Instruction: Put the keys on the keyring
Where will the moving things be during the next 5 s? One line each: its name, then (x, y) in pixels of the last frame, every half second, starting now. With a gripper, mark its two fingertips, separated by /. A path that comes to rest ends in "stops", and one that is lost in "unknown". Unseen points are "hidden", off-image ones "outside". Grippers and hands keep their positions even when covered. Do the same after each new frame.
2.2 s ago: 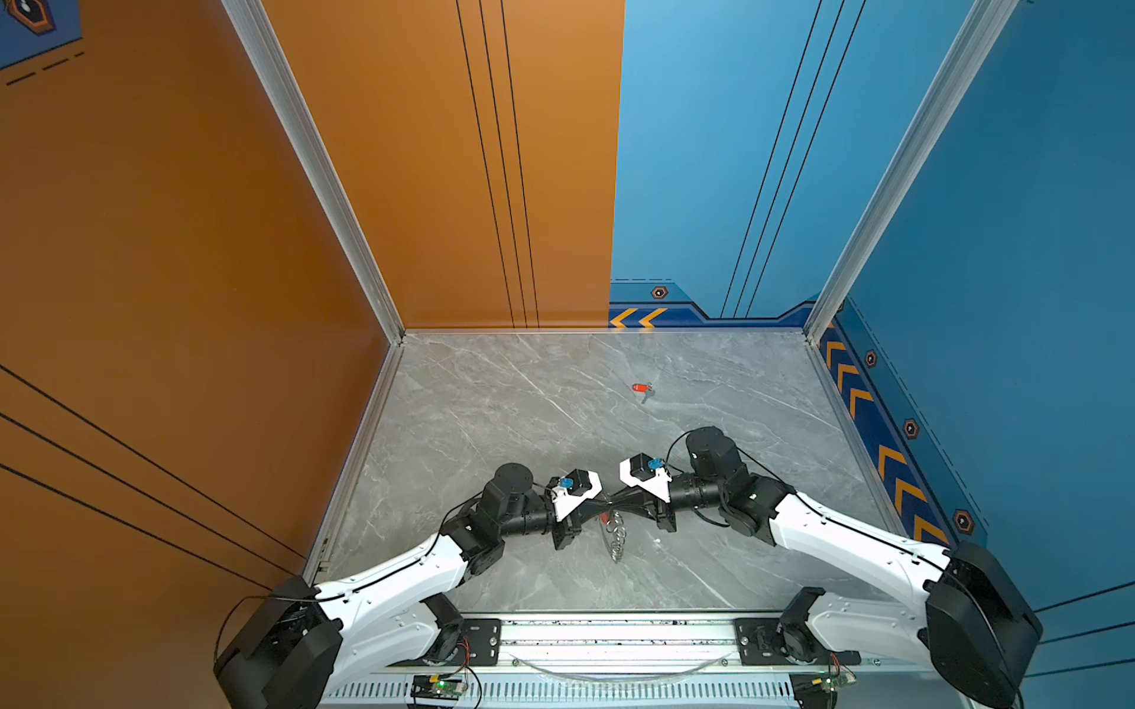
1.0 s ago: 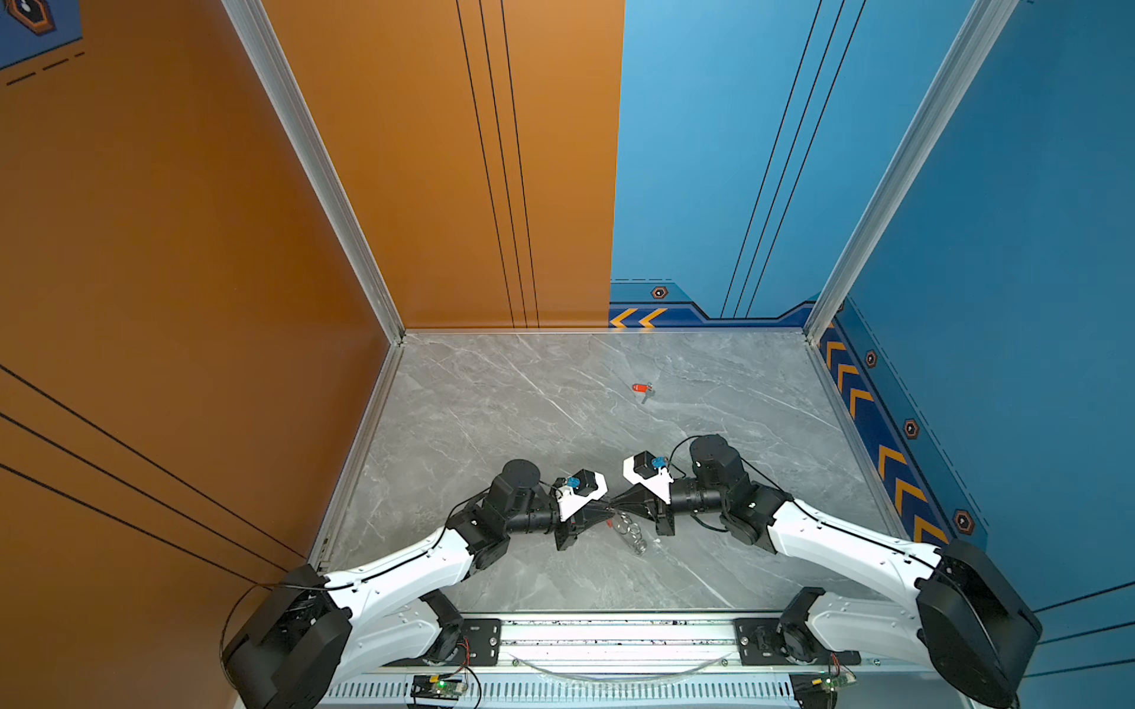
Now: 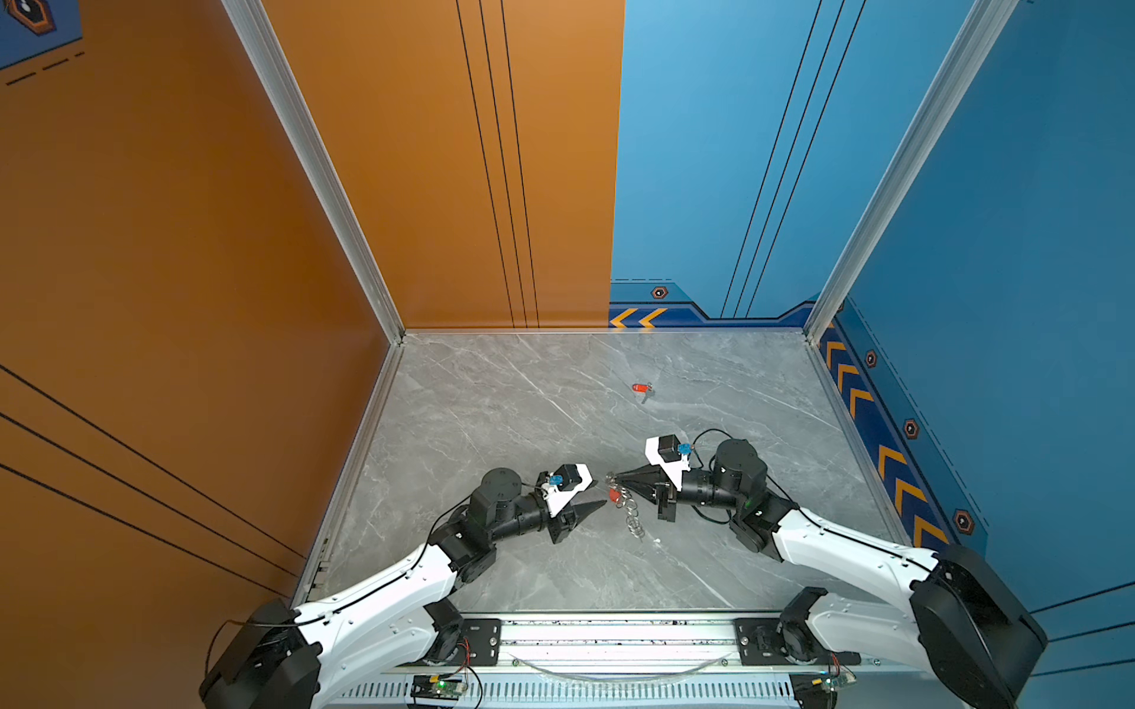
robot's right gripper: (616, 479)/(616, 478) (614, 480)/(614, 480) (608, 492)/(608, 492) (604, 497)/(604, 497) (605, 498)/(605, 494) (621, 503)/(623, 493) (621, 518)/(623, 508) stops

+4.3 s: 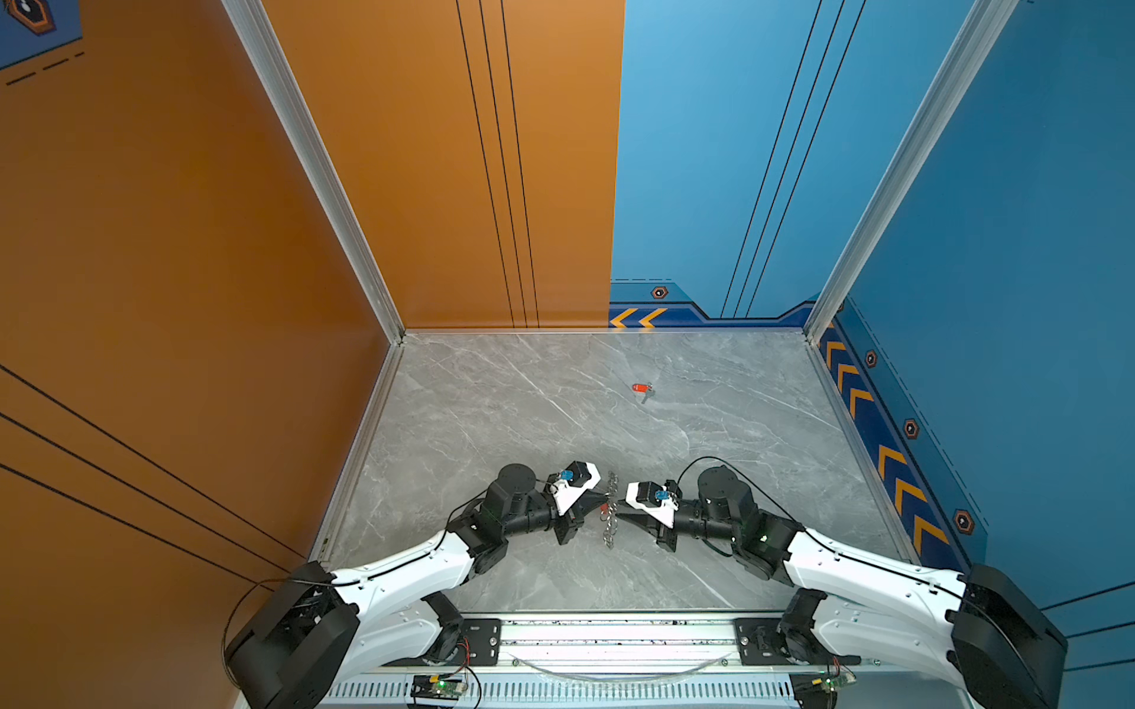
robot's right gripper: (617, 515)/(619, 504) (616, 514)/(618, 503) (613, 513)/(615, 501) (608, 513)/(611, 499) (607, 510)/(611, 497) (613, 502)/(615, 495) (619, 500)/(619, 498) (616, 495)/(616, 495) stops

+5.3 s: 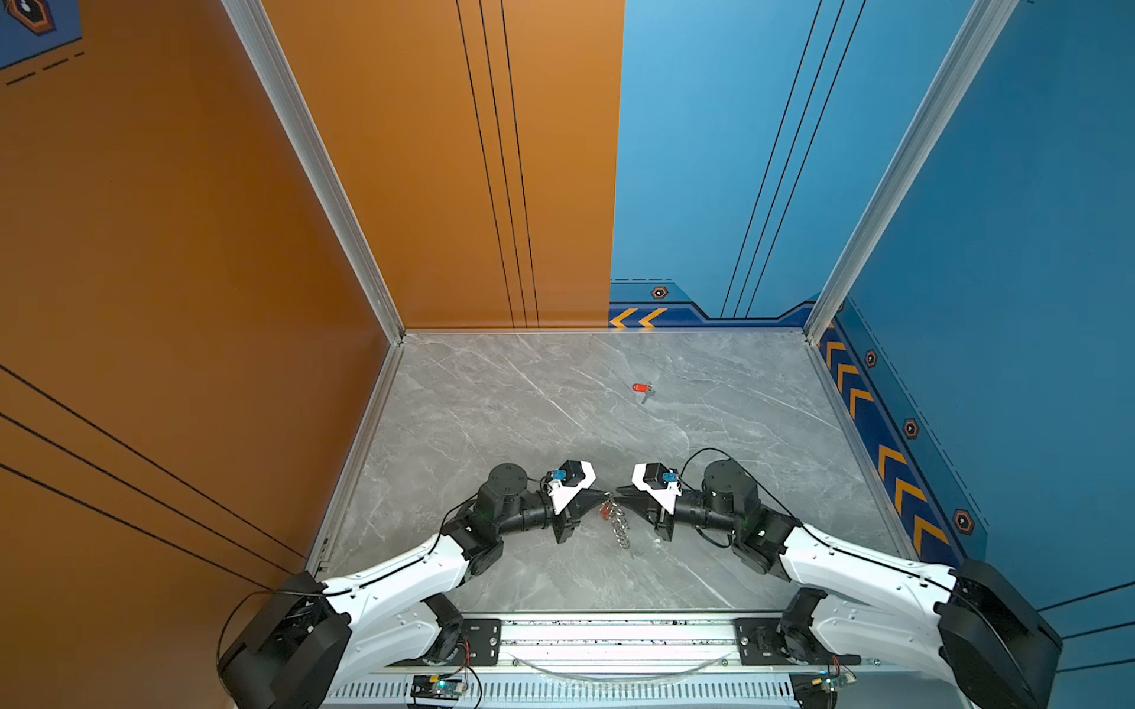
robot's left gripper: (607, 496)/(607, 496) (610, 503)/(610, 503) (611, 508)/(611, 509) (610, 509)/(610, 510) (601, 481)/(608, 496) (599, 479)/(600, 480) (600, 480)/(602, 485) (595, 474)/(603, 489) (601, 484)/(603, 488) stops

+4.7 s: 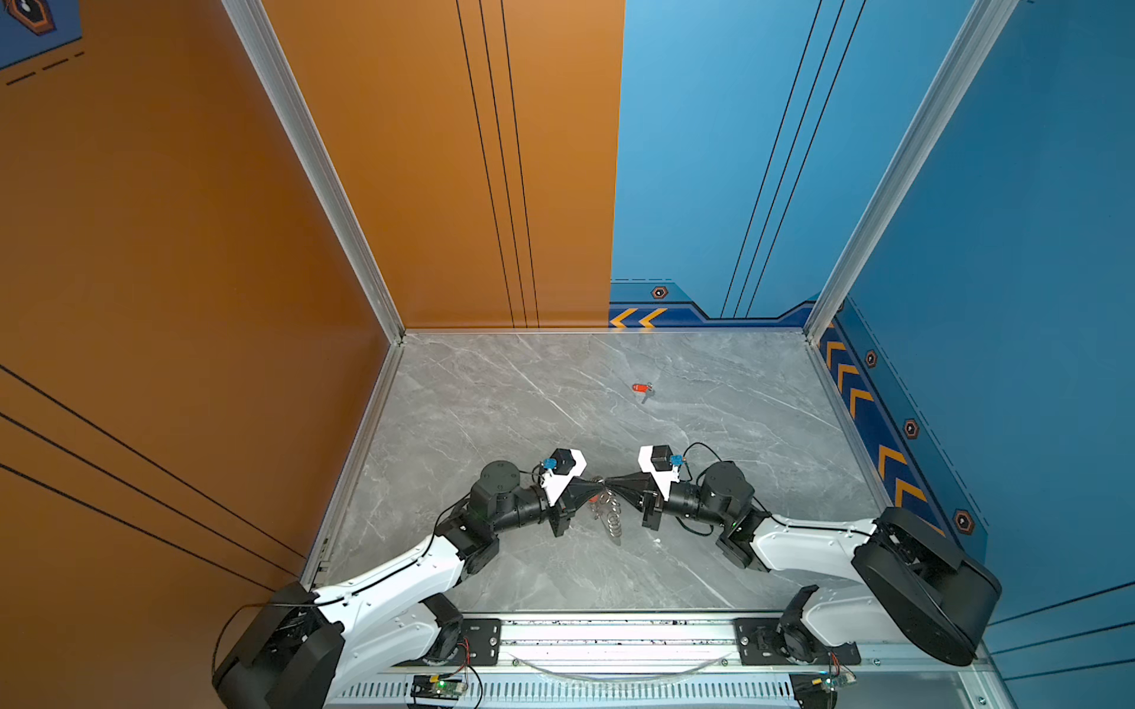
large metal keyring with small rings: (607, 510) (609, 509) (614, 520) (617, 529) (618, 526) (614, 515) (605, 509) (600, 505) (599, 499) (598, 493) (591, 493)
red-headed key: (596, 500) (597, 500) (602, 510) (608, 518) (612, 518) (609, 508) (602, 502) (597, 498) (594, 492) (591, 486) (582, 484)
robot's left gripper: (602, 487)/(602, 488) (603, 486)/(603, 487) (608, 498)/(608, 499) (613, 509)/(613, 510) (611, 504)/(613, 509) (607, 491)/(609, 498) (605, 486)/(608, 493) (606, 489)/(606, 489) (604, 485)/(604, 485) (594, 475)/(594, 476) (585, 469)/(585, 469)
robot's right gripper: (606, 483)/(606, 483) (623, 480)/(627, 469) (619, 496)/(621, 486) (615, 505)/(616, 500) (615, 503)/(615, 503) (614, 494)/(614, 494) (612, 488)/(612, 488) (611, 487)/(611, 487) (624, 485)/(627, 473) (650, 417)/(664, 408) (651, 381)/(665, 380)

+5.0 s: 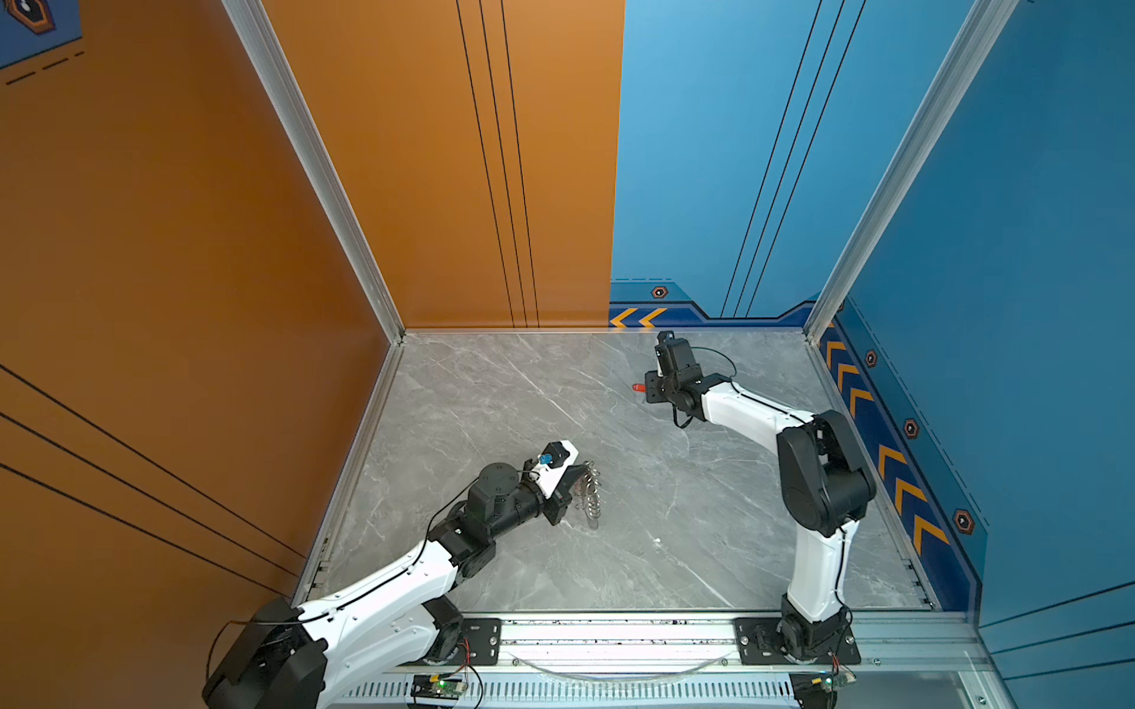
large metal keyring with small rings: (591, 493) (598, 491) (599, 487) (594, 489) (592, 491) (595, 491) (596, 491) (596, 491) (600, 495) (603, 499) (610, 511)
red-headed key: (582, 484) (578, 486) (582, 486) (582, 482) (582, 482) (583, 483) (584, 484) (585, 484) (588, 488) (592, 492) (599, 501)
red-headed key: (642, 390) (642, 390) (642, 390) (642, 390) (642, 390) (642, 390) (641, 392) (640, 407) (639, 442) (627, 467) (616, 483)
robot's left gripper: (585, 469)/(585, 469) (585, 469)/(585, 469) (585, 471)/(585, 471) (585, 471)/(585, 472) (585, 471)/(585, 472) (585, 471)/(585, 472) (585, 472)/(585, 472) (585, 472)/(585, 472) (590, 477)/(590, 477) (592, 479)/(592, 479) (604, 494)/(604, 494)
robot's right gripper: (651, 381)/(665, 380) (657, 384)/(670, 384) (653, 379)/(666, 378) (642, 378)/(655, 376) (647, 382)/(657, 381) (649, 384)/(656, 383) (652, 384)/(653, 384) (654, 399)/(654, 399) (643, 426)/(644, 426) (632, 452)/(632, 451) (617, 475)/(617, 474)

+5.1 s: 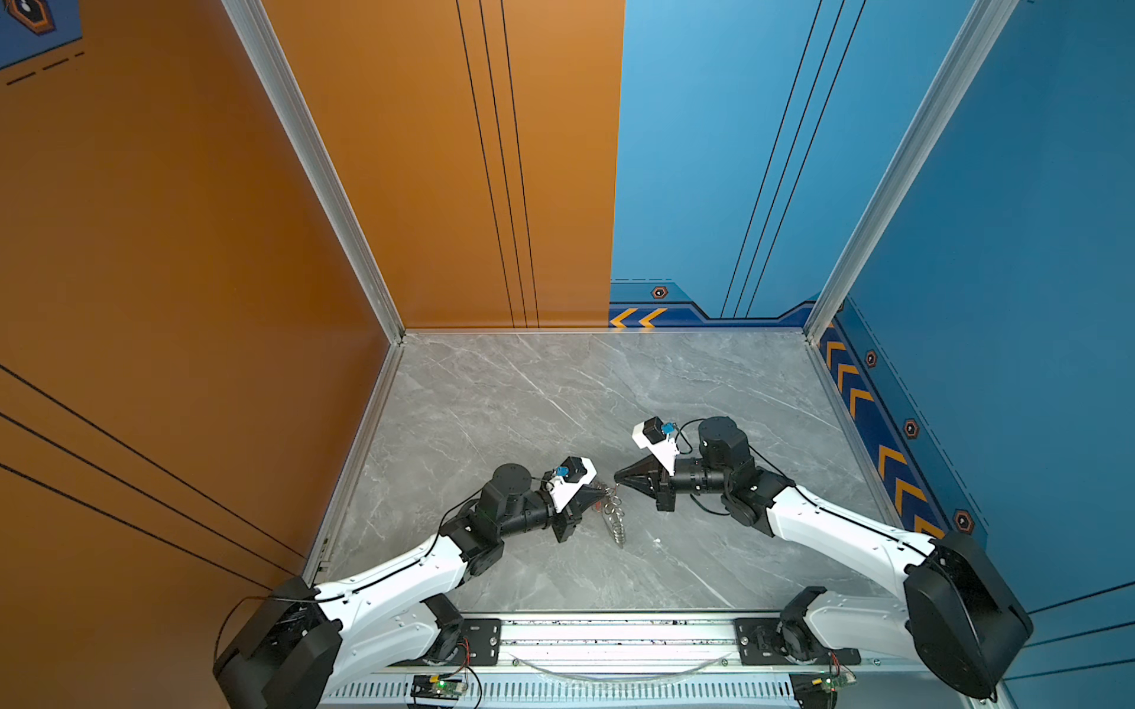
robot's right gripper: (616, 477)/(616, 477) (613, 484)/(613, 484) (613, 481)/(613, 481) (616, 497)/(616, 497) (628, 487)/(628, 486) (631, 491)/(631, 491) (625, 502)/(625, 502) (623, 501)/(623, 501) (624, 498)/(624, 498) (623, 493)/(623, 492) (623, 487)/(623, 486)

